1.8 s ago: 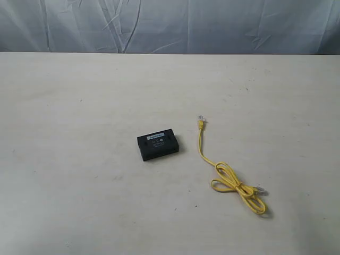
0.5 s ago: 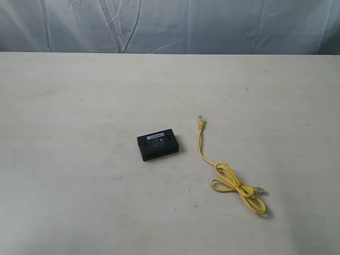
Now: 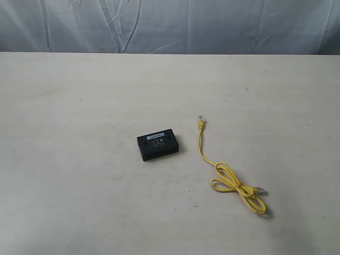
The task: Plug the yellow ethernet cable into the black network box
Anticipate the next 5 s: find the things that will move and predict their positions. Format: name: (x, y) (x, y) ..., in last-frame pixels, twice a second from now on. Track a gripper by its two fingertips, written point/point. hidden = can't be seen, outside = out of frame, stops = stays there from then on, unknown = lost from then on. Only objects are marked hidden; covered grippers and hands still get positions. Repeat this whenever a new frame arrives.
yellow ethernet cable: (233, 177) (233, 177) (233, 177) (233, 177) (233, 177) (235, 179) (248, 149) (252, 162) (240, 184) (237, 184) (245, 180)
robot's right gripper: outside (225, 113)/(225, 113) (201, 132)/(201, 132) (204, 133)/(204, 133) (195, 137)/(208, 138) (198, 140)/(202, 141) (204, 126)/(206, 126) (210, 156)/(211, 155) (184, 184)/(185, 182) (168, 181)/(169, 179) (191, 177)/(192, 175)

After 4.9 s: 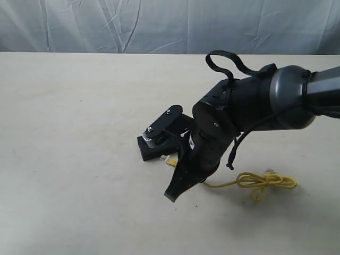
yellow ethernet cable: (244, 180) (245, 179) (246, 178) (248, 174) (252, 167) (249, 171) (247, 175) (245, 174) (242, 173) (245, 165) (242, 164)
robot's left gripper: outside outside outside outside outside (83, 114)/(83, 114) (131, 128)/(131, 128) (140, 136)/(140, 136) (142, 139)/(142, 139) stops
robot's right gripper: (188, 178)/(189, 177) (194, 181)/(195, 180) (196, 174)/(197, 173) (189, 168)/(190, 167) (198, 158)/(199, 157) (194, 168)/(195, 166) (192, 173)/(193, 172) (188, 174)/(189, 172) (189, 173)/(190, 172) (193, 167)/(193, 166) (189, 168)/(190, 167)

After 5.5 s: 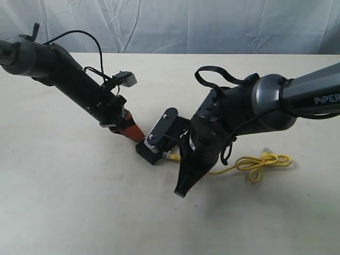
yellow ethernet cable: (243, 163) (244, 162) (244, 160) (243, 161) (241, 161) (240, 162) (237, 164) stops
robot's left gripper: (143, 141)/(143, 141) (143, 141)/(143, 141) (143, 141)/(143, 141) (143, 142)/(143, 142) (143, 142)/(143, 142) (143, 142)/(143, 142) (143, 142)/(143, 142) (142, 142)/(142, 142) (141, 143)/(141, 143) (140, 143)/(140, 143) (136, 139)/(137, 139)
robot's right gripper: (192, 168)/(192, 167) (190, 166)/(190, 165) (194, 169)/(194, 167) (192, 170)/(193, 169) (190, 165)/(191, 163) (188, 169)/(189, 167) (186, 168)/(186, 167) (182, 165)/(183, 164) (182, 164)/(183, 163) (175, 163)/(180, 155) (172, 150)/(180, 141)

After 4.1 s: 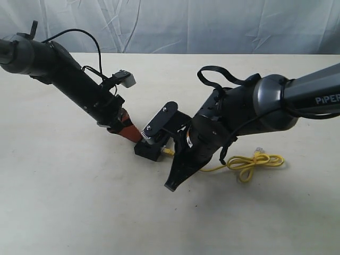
robot's left gripper: (141, 143)/(141, 143) (139, 143)/(139, 144) (131, 130)/(131, 130) (93, 81)/(93, 81) (37, 73)/(38, 74) (27, 75)/(28, 76) stops
robot's right gripper: (182, 164)/(183, 163) (173, 163)/(180, 153) (178, 145)/(181, 142) (220, 120)/(220, 120) (286, 112)/(286, 112) (303, 109)/(303, 109) (317, 96)/(317, 96) outside outside outside outside

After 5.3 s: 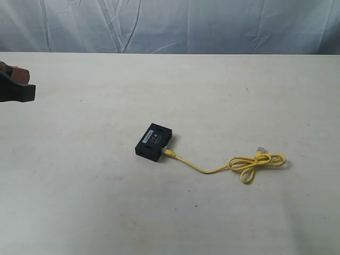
robot's left gripper: (27, 75)/(28, 76) (27, 75)/(27, 75) outside outside outside outside stops

